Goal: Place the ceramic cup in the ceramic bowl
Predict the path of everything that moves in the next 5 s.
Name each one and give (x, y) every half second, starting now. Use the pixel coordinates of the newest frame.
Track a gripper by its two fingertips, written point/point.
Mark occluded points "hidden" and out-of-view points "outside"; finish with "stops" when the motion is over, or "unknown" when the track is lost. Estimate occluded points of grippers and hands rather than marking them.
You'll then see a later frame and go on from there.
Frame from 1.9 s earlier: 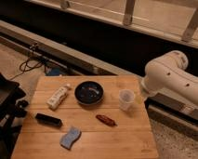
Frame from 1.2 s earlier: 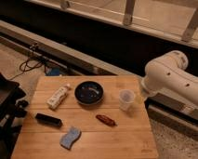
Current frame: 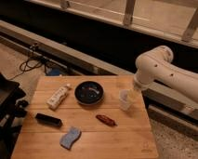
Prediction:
robot's right gripper: (129, 102)/(140, 85) (127, 101)/(137, 84) (126, 100)/(137, 85) (125, 101)/(136, 86) (125, 101)/(135, 87) (121, 106)/(129, 89) (117, 115)/(123, 98) (117, 118)/(121, 101) (117, 115)/(122, 98) (117, 113)/(121, 96) (118, 111)/(123, 95)

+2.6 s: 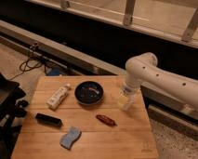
translucent plastic cup: (127, 100) (126, 99) (126, 99) (126, 98) (125, 98) (125, 97) (125, 96) (124, 96) (124, 95) stops
robot's right gripper: (119, 108)/(126, 91) (118, 118)/(123, 100) (116, 116)/(121, 99) (116, 115)/(121, 98) (117, 113)/(121, 96) (118, 112)/(122, 95) (117, 117)/(121, 101) (118, 113)/(121, 102) (119, 110)/(121, 102) (121, 103)/(121, 102) (121, 97)/(121, 96)

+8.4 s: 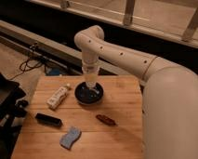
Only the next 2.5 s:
translucent plastic cup: (91, 76) (88, 77) (87, 78) (85, 85) (86, 88) (88, 89)
robot's right gripper: (90, 83)/(90, 81) (88, 83)/(88, 82) (86, 84)/(86, 83) (84, 91)/(84, 89) (86, 98)/(86, 87) (86, 100)/(87, 86)

